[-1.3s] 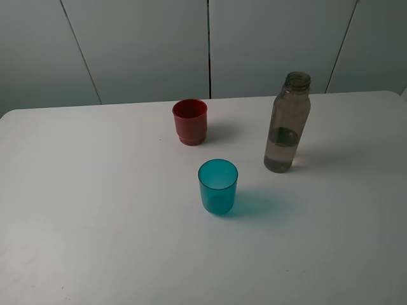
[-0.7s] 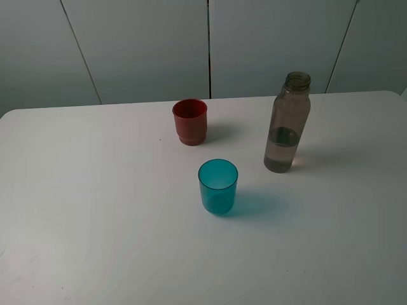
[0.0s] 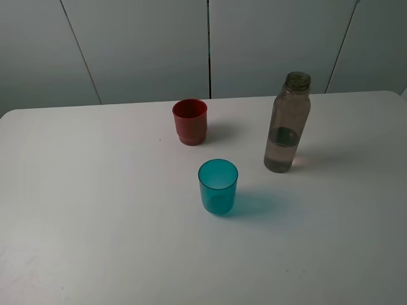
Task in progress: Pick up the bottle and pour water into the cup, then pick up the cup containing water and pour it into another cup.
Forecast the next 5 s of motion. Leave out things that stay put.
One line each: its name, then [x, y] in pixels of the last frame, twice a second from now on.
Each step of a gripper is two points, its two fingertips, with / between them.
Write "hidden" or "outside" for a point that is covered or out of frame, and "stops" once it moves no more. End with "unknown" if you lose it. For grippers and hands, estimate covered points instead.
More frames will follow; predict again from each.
black robot gripper: outside outside outside outside [397, 126]/[406, 118] [375, 143]/[406, 132] [345, 164]/[399, 150] [328, 167]/[385, 155] [309, 168]/[361, 155] [294, 170]/[340, 154] [283, 170]/[324, 152]

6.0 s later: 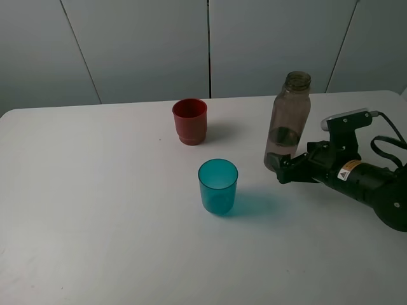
smoky transparent bottle: [287, 124] [287, 124] [287, 124] [287, 124] [287, 124] [287, 123] [289, 120] [287, 115] [283, 107] [274, 110] [265, 112]
black robot gripper: [269, 159]/[308, 145] [263, 150]/[302, 138] [258, 152]/[295, 140] [255, 148]/[292, 136] [254, 143]/[291, 132] [254, 140]/[290, 130] [258, 137]/[290, 129] [260, 134]/[289, 125] [258, 131]/[287, 120] [253, 135]/[280, 118] [248, 139]/[272, 116]

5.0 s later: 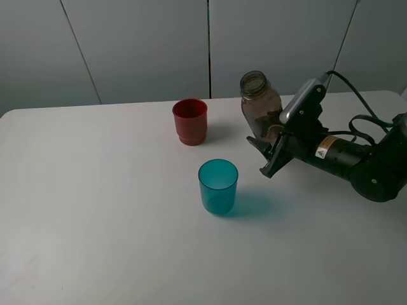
smoky transparent bottle: [265, 112] [263, 111] [261, 111] [259, 112] [257, 121] [256, 127] [256, 128] [257, 130] stops
black robot gripper: [248, 139]/[272, 116] [253, 137]/[272, 112] [258, 136]/[272, 109] [262, 136]/[272, 106] [267, 138]/[269, 105] [270, 139]/[268, 104] [270, 139]/[267, 104] [272, 139]/[266, 104] [271, 138]/[264, 103] stops

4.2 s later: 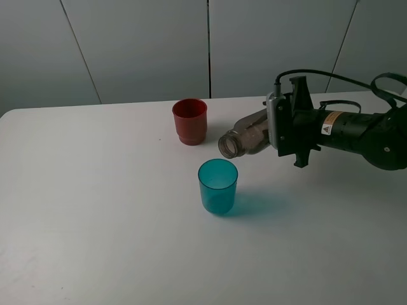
smoky transparent bottle: [256, 131] [255, 131] [255, 131] [253, 131] [251, 130] [251, 127] [251, 123] [251, 119] [250, 115] stops
black robot gripper: [271, 138]/[263, 103] [270, 138]/[262, 103] [270, 137]/[261, 102] [269, 136]/[258, 102] [267, 134]/[254, 101] [267, 129]/[254, 95] [269, 122]/[255, 89] [270, 115]/[255, 83] [269, 111]/[253, 79] stops

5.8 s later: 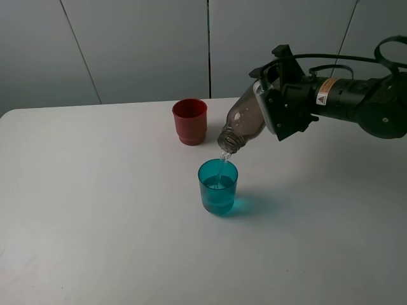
smoky transparent bottle: [249, 111] [250, 109] [251, 109] [251, 106] [251, 104] [243, 105] [243, 106] [242, 105] [242, 99] [242, 85] [266, 59]
black robot gripper: [268, 104]/[250, 74] [268, 100]/[249, 71] [268, 99]/[248, 71] [268, 94]/[247, 67] [268, 90]/[245, 63] [260, 90]/[236, 63] [259, 91]/[235, 65] [259, 90]/[236, 64] [259, 89]/[240, 60] [257, 87]/[246, 52] [264, 82]/[276, 51]

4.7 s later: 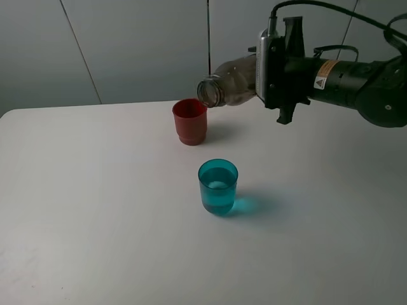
smoky transparent bottle: [242, 79] [280, 48] [323, 51] [340, 59] [339, 69] [339, 80] [338, 89] stops
black robot gripper: [256, 86]/[249, 49] [269, 79]/[292, 52] [295, 78]/[325, 63] [306, 81]/[336, 74] [306, 89]/[335, 84] [308, 98]/[336, 93] [310, 105]/[337, 101] [305, 104]/[339, 99] [305, 104]/[343, 99] [308, 114]/[356, 103] [297, 144]/[333, 125]

